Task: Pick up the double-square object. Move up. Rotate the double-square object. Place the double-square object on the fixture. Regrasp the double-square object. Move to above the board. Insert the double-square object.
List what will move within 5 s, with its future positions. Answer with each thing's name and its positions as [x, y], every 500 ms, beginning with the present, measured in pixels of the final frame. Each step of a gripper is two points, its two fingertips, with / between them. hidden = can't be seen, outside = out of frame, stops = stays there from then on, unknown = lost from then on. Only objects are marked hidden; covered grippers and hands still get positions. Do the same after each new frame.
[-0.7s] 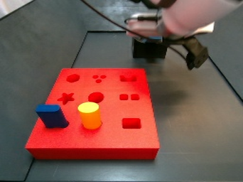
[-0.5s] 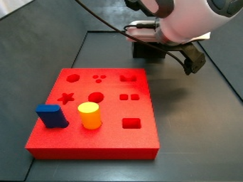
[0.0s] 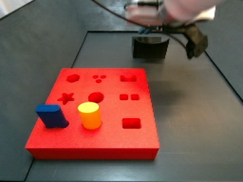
blue-gray two-pronged double-square peg: [150, 24] [148, 10] [147, 2] hidden [121, 1] [116, 3] [117, 6] [138, 11] [143, 35] [136, 56] [133, 62]
gripper: [158, 30]/[147, 30] [158, 9]/[147, 9] outside outside outside outside outside outside [163, 29]/[141, 30] [145, 54]/[125, 55] [145, 58]/[125, 59]

